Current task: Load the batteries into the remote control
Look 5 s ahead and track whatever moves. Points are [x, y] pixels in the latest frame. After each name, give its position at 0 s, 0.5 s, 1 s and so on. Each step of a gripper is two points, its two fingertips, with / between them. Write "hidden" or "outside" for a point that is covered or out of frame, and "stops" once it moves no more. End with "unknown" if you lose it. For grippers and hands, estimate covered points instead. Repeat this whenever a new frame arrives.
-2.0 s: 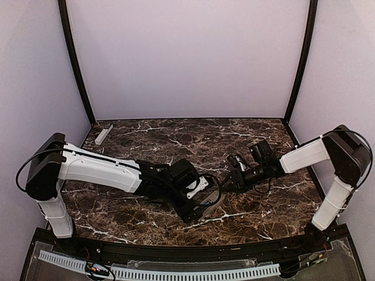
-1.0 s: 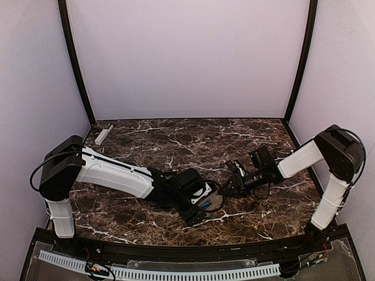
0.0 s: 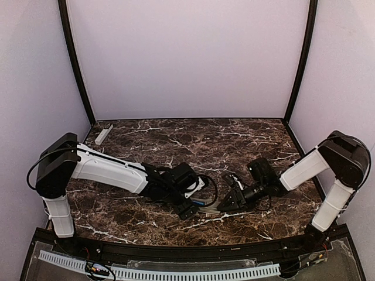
left gripper: [185, 218]/[198, 210] [178, 218]/[191, 209] [175, 215]/[186, 207] [177, 208]/[184, 201] [180, 204]/[185, 198] [183, 199]/[186, 195] [188, 203]/[192, 199] [189, 202]/[194, 196] [189, 202]/[194, 196] [190, 204]/[195, 198] [189, 207]/[195, 199]
right gripper: [217, 208]/[221, 211] [216, 201]/[220, 203] [206, 191]/[210, 193] [199, 200]/[203, 202] [200, 201]/[204, 203] [200, 202]/[205, 204] [199, 203]/[205, 205] [199, 203]/[205, 205] [199, 203]/[205, 206] [199, 204]/[205, 206] [204, 208]/[211, 211]

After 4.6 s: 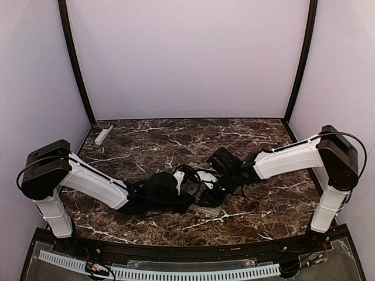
right gripper: [199, 204]/[205, 206] [206, 209]/[213, 213] [211, 214]/[220, 219] [209, 214]/[220, 220] stops

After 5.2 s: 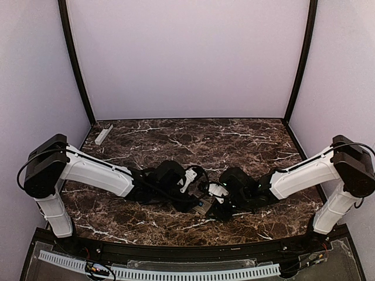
left gripper: [191, 210]/[201, 203] [192, 210]/[202, 203] [192, 210]/[203, 203] [190, 210]/[202, 202] [188, 209]/[199, 200] [186, 208]/[198, 198] stops

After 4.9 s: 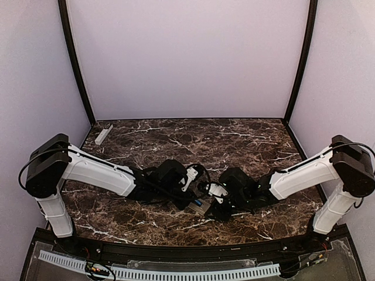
blue battery: [197, 203] [197, 203] [197, 203] [197, 204] [196, 206] [195, 208] stops
left gripper: [183, 209]/[196, 198] [184, 210]/[196, 199] [185, 210]/[197, 200] [187, 211]/[198, 201] [179, 197]/[193, 187] [177, 201]/[192, 195] [175, 208]/[191, 207] [176, 211]/[192, 211] [175, 210]/[191, 210] [174, 208]/[190, 207] [180, 207]/[195, 209]
right gripper: [206, 215]/[219, 221] [206, 215]/[219, 221] [205, 215]/[218, 221] [205, 216]/[218, 221] [207, 219]/[218, 223] [206, 221]/[218, 224] [206, 222]/[218, 225] [206, 223]/[217, 225] [206, 223]/[218, 225] [208, 220]/[221, 224] [214, 204]/[227, 211]

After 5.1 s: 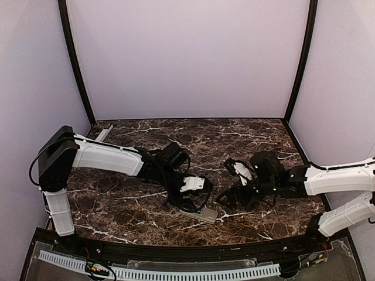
left gripper: [182, 207]/[196, 210] [185, 210]/[197, 211] [185, 208]/[198, 210] [185, 206]/[198, 209] [182, 203]/[196, 205] [173, 200]/[186, 198] [163, 204]/[172, 198] [160, 206]/[167, 202] [159, 205]/[165, 202] [159, 202]/[165, 200] [162, 199]/[166, 197]
right gripper: [216, 200]/[229, 208] [221, 198]/[236, 205] [221, 198]/[236, 206] [221, 199]/[236, 207] [222, 197]/[236, 206] [224, 191]/[239, 202] [225, 187]/[240, 199] [220, 194]/[235, 203] [213, 205]/[227, 209] [207, 215]/[221, 217] [207, 213]/[221, 215]

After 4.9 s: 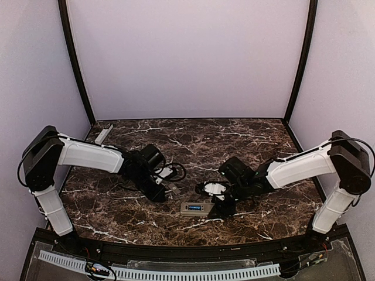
purple battery: hidden [177, 180] [189, 158] [193, 156] [195, 160] [188, 176] hidden hidden hidden hidden hidden
left gripper: [160, 201]/[165, 199] [175, 184]/[177, 182] [188, 163]/[189, 161] [192, 162]/[193, 159] [194, 165]/[195, 162] [185, 180]/[187, 178] [184, 202]/[188, 200] [191, 209]/[195, 207] stops
right gripper: [208, 217]/[221, 218] [204, 186]/[218, 191] [200, 154]/[203, 158] [194, 153]/[196, 156] [195, 157]/[197, 160] [212, 166]/[214, 169] [219, 178]/[221, 181] stops

